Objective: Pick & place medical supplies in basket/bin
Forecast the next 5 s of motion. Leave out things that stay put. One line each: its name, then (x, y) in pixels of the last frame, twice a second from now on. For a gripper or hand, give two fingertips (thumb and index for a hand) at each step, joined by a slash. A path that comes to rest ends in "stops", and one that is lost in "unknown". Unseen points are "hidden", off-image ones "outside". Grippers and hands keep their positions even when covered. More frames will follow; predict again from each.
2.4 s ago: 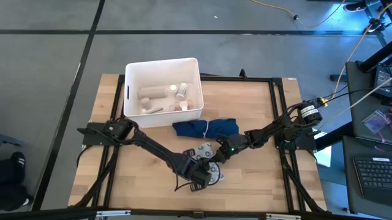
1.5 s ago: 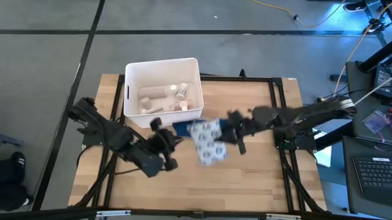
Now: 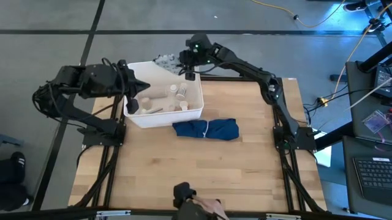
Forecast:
patterned gauze packet: (168, 64) (169, 69) (169, 73) (168, 80) stops
human hand: (194, 202)/(192, 196) (195, 203)/(191, 195) (195, 203)/(190, 195) (196, 203)/(189, 194) (198, 212)/(192, 203) outside outside outside outside outside outside
robot's left gripper: (150, 86)/(150, 86) (154, 86)/(154, 86) (159, 90)/(159, 90) (159, 90)/(159, 90) (158, 87)/(158, 88) (155, 78)/(155, 78) (151, 80)/(151, 81) (134, 75)/(134, 75) (123, 80)/(123, 80) (126, 82)/(126, 82) (128, 81)/(129, 81)
robot's right gripper: (177, 65)/(177, 60) (177, 77)/(177, 72) (179, 79)/(178, 75) (181, 79)/(180, 72) (182, 75)/(183, 66) (186, 81)/(185, 73) (197, 76)/(201, 67) (224, 79)/(230, 73) (238, 83)/(244, 77) (239, 87)/(245, 82) (239, 88)/(245, 83)

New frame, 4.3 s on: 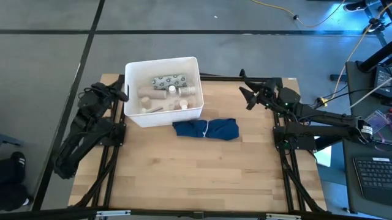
white plastic bin: (164, 92) (165, 92) (166, 91) (167, 91) (170, 91) (173, 92) stops
robot's left gripper: (119, 79)/(119, 79) (128, 81)/(128, 81) (130, 80)/(130, 80) (108, 76)/(108, 76) (115, 84)/(115, 84) (131, 88)/(131, 88) (135, 88)/(135, 89) stops
robot's right gripper: (239, 86)/(245, 81) (239, 87)/(245, 82) (239, 88)/(245, 83) (239, 88)/(245, 83) (239, 88)/(245, 83) (239, 88)/(245, 83) (239, 91)/(244, 86) (251, 95)/(254, 90) (252, 99)/(257, 94) stops

